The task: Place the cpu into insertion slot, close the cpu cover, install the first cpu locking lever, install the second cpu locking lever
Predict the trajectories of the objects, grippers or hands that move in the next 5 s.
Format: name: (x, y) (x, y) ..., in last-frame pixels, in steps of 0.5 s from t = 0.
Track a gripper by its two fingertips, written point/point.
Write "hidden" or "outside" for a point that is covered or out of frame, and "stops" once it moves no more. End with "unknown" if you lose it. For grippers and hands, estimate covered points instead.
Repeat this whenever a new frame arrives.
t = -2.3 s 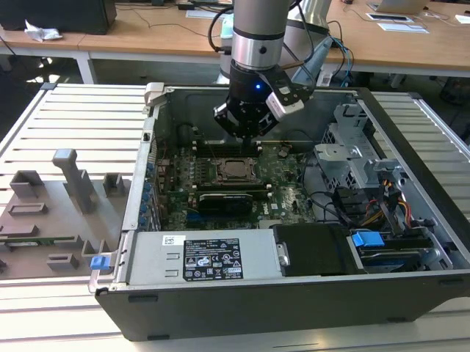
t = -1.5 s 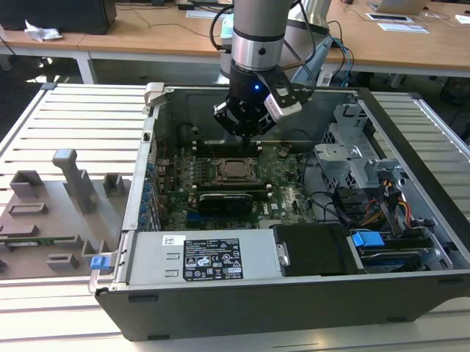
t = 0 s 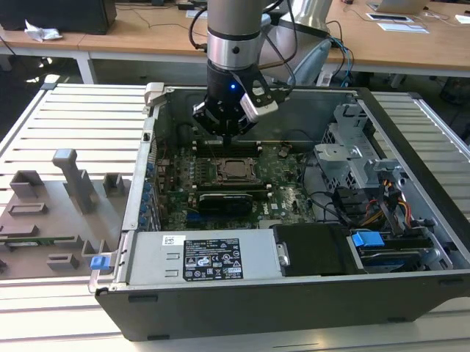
metal cpu locking lever: (211, 150) (211, 150) (211, 150) (211, 150) (211, 150) (211, 150) (211, 150) (212, 150) (213, 150) (215, 149) (224, 151)
gripper: (226, 150)/(226, 150) (221, 150)/(221, 150) (216, 150)/(216, 150) (211, 150)/(211, 150) (207, 150)/(206, 150) (202, 147)/(202, 147) (200, 144)/(200, 144) (199, 141)/(199, 141) (201, 140)/(201, 140) (208, 140)/(208, 140) (215, 140)/(215, 140)

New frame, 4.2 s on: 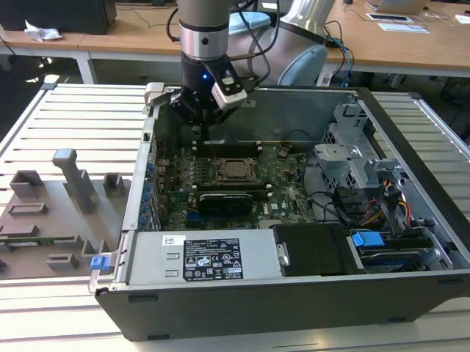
metal cpu locking lever: (213, 150) (217, 149) (229, 152) stops
gripper: (204, 140)/(204, 140) (210, 140)/(210, 140) (220, 141)/(219, 141) (225, 141)/(225, 141) (225, 143)/(225, 143) (225, 145)/(225, 145) (225, 147)/(225, 147) (225, 144)/(225, 144) (225, 144)/(225, 144) (225, 150)/(224, 150) (228, 150)/(228, 150)

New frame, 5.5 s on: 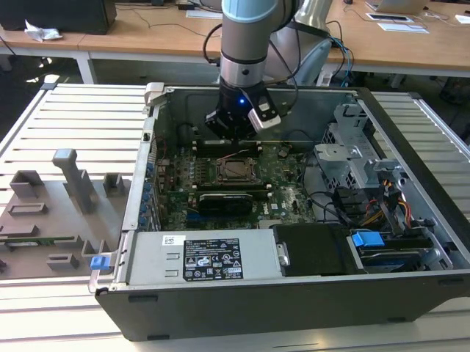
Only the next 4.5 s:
gripper: (233, 151)/(233, 151) (237, 153)/(236, 153) (237, 155)/(237, 155) (240, 156)/(240, 156) (241, 157)/(240, 157) (241, 158)/(241, 158) (243, 156)/(243, 156) (244, 155)/(243, 155) (245, 163)/(244, 163) (246, 169)/(246, 169)

